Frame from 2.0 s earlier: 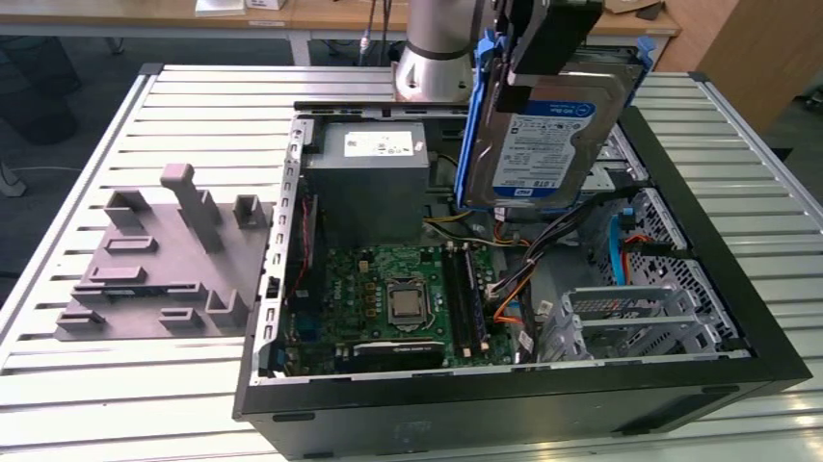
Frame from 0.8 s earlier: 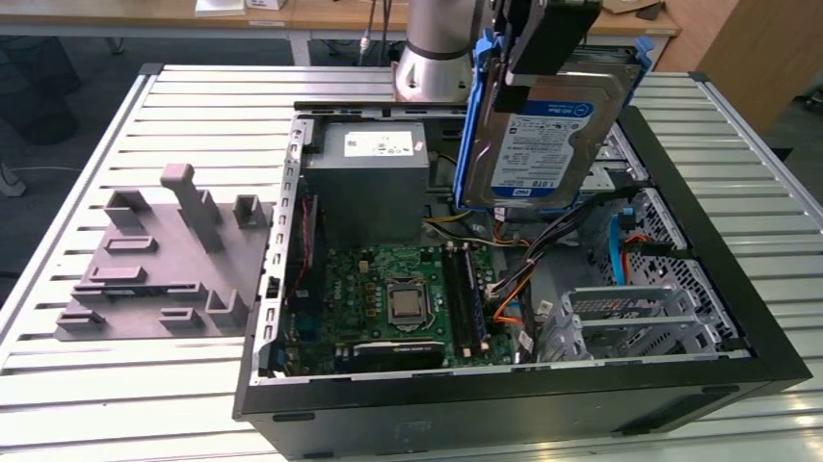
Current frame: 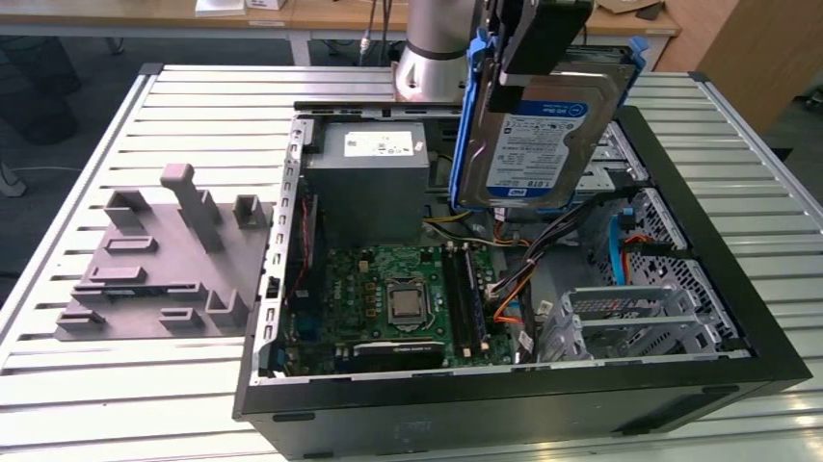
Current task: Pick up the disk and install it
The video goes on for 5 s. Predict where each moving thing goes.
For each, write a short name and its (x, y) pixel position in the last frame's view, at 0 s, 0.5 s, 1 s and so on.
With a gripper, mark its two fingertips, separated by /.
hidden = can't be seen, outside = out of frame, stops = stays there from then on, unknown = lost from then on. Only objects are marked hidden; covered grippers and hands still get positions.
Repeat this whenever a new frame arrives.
hard drive in blue caddy: (539, 131) (540, 134) (542, 137) (544, 141) (545, 144) (546, 145) stops
gripper: (496, 88)/(501, 109) (494, 88)/(500, 110) (495, 90)/(501, 113) (496, 93)/(502, 115) (499, 101)/(505, 125) (499, 102)/(506, 126) stops

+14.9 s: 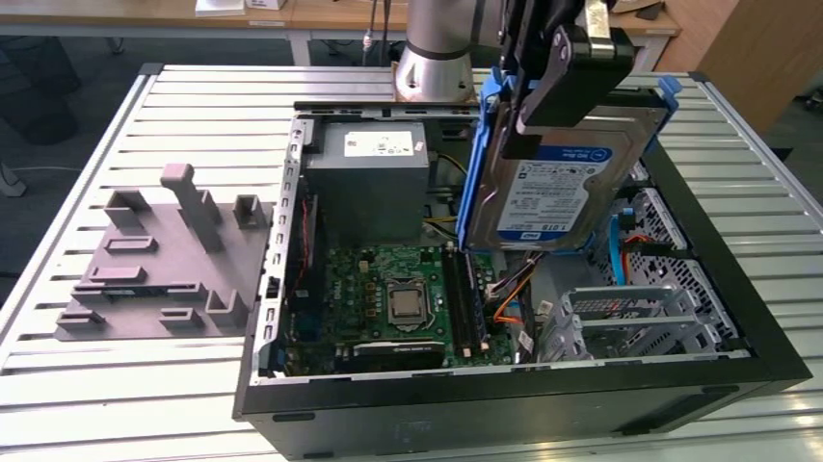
hard drive in blue caddy: (559, 172) (559, 173) (560, 174) (562, 176) (562, 177) (563, 178) (563, 179) (565, 181) (567, 183) stops
gripper: (508, 127)/(515, 154) (509, 128)/(516, 155) (509, 129)/(516, 156) (509, 130)/(517, 157) (510, 131)/(517, 159) (510, 132)/(517, 160) (510, 133)/(517, 161) (511, 136)/(518, 164) (512, 137)/(520, 165) (517, 138)/(525, 166) (518, 141)/(526, 169)

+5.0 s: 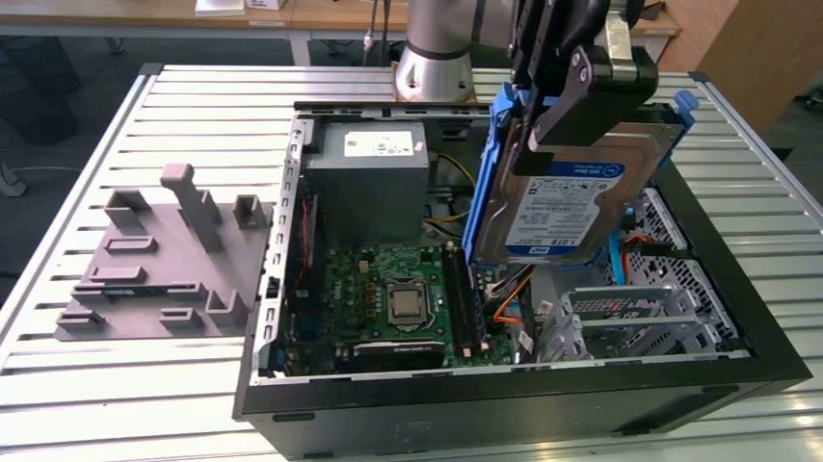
hard drive in blue caddy: (571, 187) (575, 190) (580, 193) (584, 196) (588, 200) (592, 205) (598, 206) (602, 208) (604, 212) (606, 216) (609, 220)
gripper: (518, 141)/(526, 169) (519, 143)/(527, 172) (520, 148)/(529, 178) (529, 150)/(538, 180) (534, 153)/(543, 183) (536, 158)/(545, 188) (542, 160)/(552, 190) (549, 162)/(560, 192) (550, 167)/(560, 198) (551, 173)/(562, 204) (554, 177)/(565, 208)

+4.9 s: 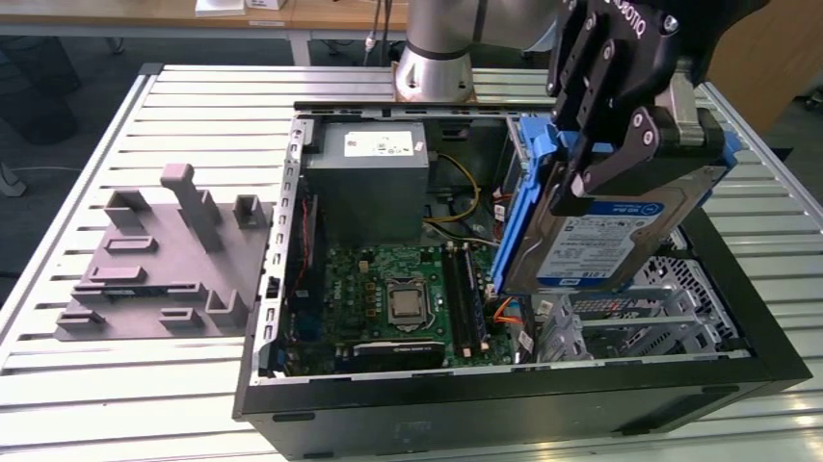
hard drive in blue caddy: (607, 219) (615, 220) (623, 221) (627, 221) (629, 221) (631, 221) (633, 222) (635, 223) stops
gripper: (553, 177)/(563, 208) (563, 178)/(574, 209) (573, 179)/(585, 210) (575, 179)/(587, 210) (577, 179)/(589, 210) (581, 179)/(593, 210) (582, 181)/(594, 212) (583, 183)/(595, 214) stops

